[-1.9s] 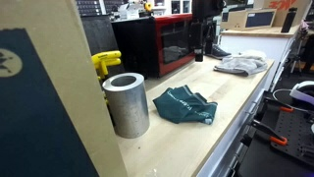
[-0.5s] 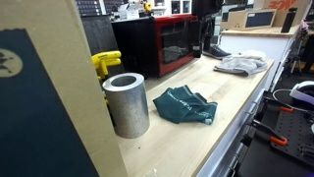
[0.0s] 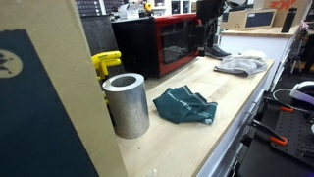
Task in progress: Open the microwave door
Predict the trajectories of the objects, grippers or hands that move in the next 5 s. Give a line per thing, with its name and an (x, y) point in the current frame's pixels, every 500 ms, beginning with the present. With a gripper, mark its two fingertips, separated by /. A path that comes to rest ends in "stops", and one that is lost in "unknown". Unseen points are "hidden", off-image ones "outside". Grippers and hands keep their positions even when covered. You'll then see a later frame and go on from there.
gripper: (209, 47)/(202, 56) (216, 47)/(211, 58) (220, 43)/(217, 55) (223, 36)/(218, 49) (223, 35)/(215, 47) (222, 27)/(213, 38) (219, 29)/(209, 40) (219, 29)/(210, 40) (214, 25)/(204, 37) (204, 26)/(196, 37) (200, 29)/(196, 35)

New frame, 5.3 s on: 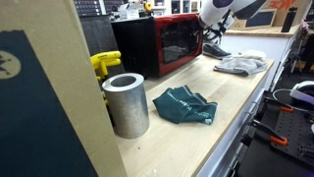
red microwave door: (179, 42) (179, 42) (179, 42) (183, 43) (186, 43) stops
gripper: (199, 32)/(197, 34) (199, 31)/(197, 34) (199, 31)/(197, 34) (209, 33)/(207, 36) (218, 27)/(211, 37) (222, 27)/(213, 39) (222, 30)/(218, 40) (226, 19)/(222, 27) (221, 8)/(214, 12) (214, 7)/(205, 9) (225, 7)/(216, 7)

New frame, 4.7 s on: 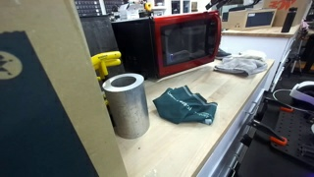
gripper: (216, 7)/(207, 8) (232, 7)/(223, 7) (242, 13)/(232, 14) (245, 26)/(235, 29) (243, 27)/(233, 30) (240, 34)/(231, 38) (228, 35)/(219, 39) (230, 36)/(223, 39) (233, 39)/(227, 42) (227, 44)/(224, 47) (219, 51)/(222, 54)

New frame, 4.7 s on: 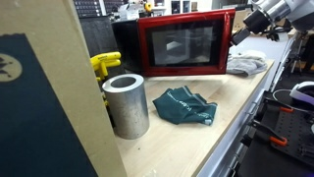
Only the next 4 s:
red microwave door: (186, 44) (186, 47) (181, 52) stops
gripper: (222, 47)/(222, 50) (215, 52)/(223, 54) (211, 47)/(231, 43) (209, 25)/(234, 11) (209, 24)/(234, 10) (201, 8)/outside outside outside outside

